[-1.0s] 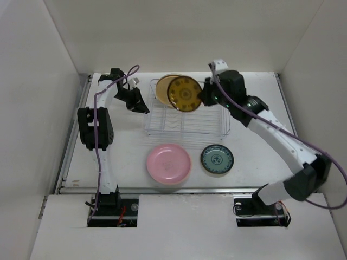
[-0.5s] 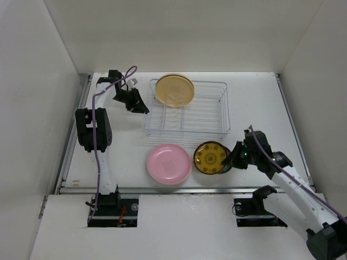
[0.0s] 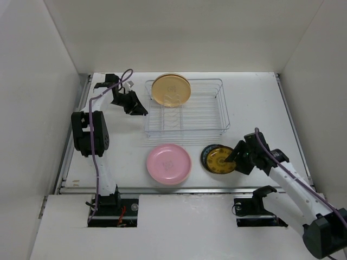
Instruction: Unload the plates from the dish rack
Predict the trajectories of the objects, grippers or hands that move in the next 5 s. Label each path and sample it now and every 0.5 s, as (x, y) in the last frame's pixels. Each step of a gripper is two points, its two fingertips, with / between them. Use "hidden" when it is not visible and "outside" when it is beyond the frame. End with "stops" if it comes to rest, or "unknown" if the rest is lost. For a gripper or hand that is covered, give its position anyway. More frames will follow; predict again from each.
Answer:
plain light orange plate: (171, 90) (170, 90) (170, 90) (170, 89) (166, 83) (164, 100) (164, 143) (170, 165) stops
cream plate: (171, 87) (171, 86) (171, 86) (171, 86) (171, 86) (171, 87) (170, 87) (171, 86) (171, 86) (171, 86) (166, 77)
robot's right gripper: (225, 161)/(235, 168) (224, 149)/(236, 156) (202, 97)/(218, 96) (174, 84)/(182, 79) (179, 77)/(179, 77) (186, 65)/(186, 65) (176, 145)/(176, 145) (179, 157)/(186, 148) (170, 116)/(184, 105) (176, 89)/(189, 81) (186, 77)/(186, 77)

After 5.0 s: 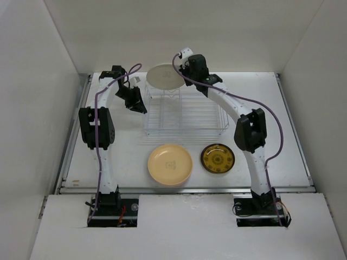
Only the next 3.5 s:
cream plate: (166, 77) (170, 100) (169, 159) (170, 163) stops
robot's left gripper: (146, 113)/(147, 112) (146, 113)/(147, 112) (146, 113)/(147, 112) (146, 113)/(147, 112) (142, 109)/(147, 108) (111, 89)/(125, 86) (68, 101)/(91, 94) (69, 103)/(92, 95)
robot's right gripper: (186, 77)/(186, 77) (192, 76)/(192, 76) (186, 152)/(187, 152) (182, 151)/(192, 143) (235, 94)/(256, 99) (291, 95)/(309, 110) (296, 93)/(313, 110) (296, 92)/(313, 110)

